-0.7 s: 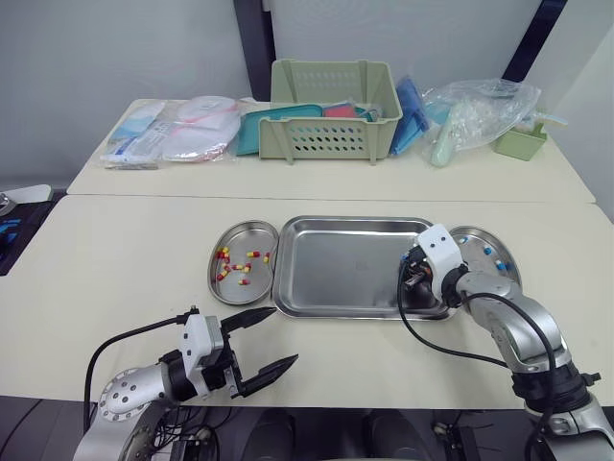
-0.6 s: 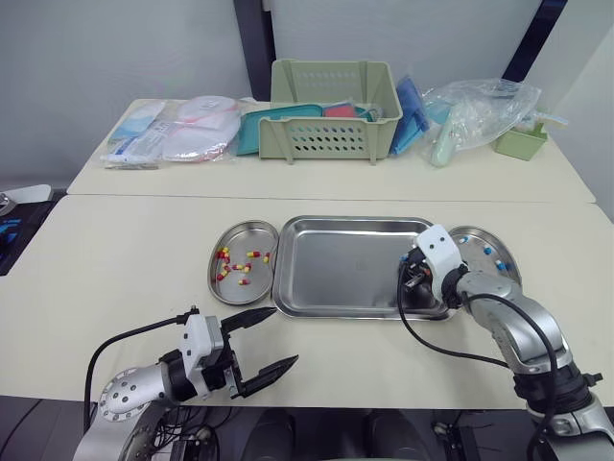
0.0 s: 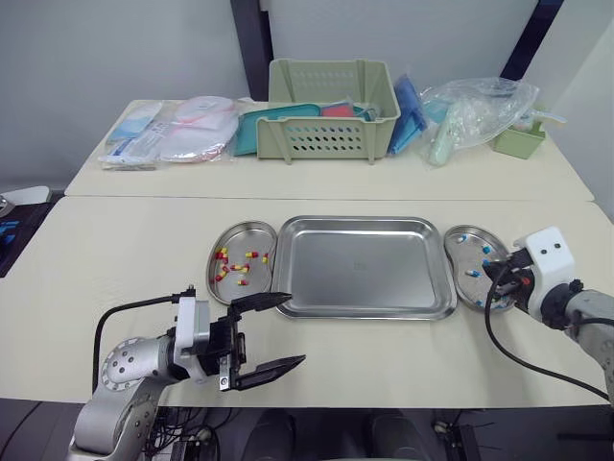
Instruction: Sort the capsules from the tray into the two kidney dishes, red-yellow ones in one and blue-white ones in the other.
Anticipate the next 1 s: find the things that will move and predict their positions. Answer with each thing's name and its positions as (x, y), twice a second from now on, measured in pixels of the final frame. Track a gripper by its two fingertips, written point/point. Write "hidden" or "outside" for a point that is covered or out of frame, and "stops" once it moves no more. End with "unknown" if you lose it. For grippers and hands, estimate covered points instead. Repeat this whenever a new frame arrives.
blue-white capsule: (486, 263) (462, 277) (463, 278)
left gripper: (306, 356)/(293, 296) (313, 344)/(296, 287) (185, 283)/(149, 257)
right gripper: (483, 267)/(488, 262) (470, 270)/(505, 261) (526, 304)/(552, 270)

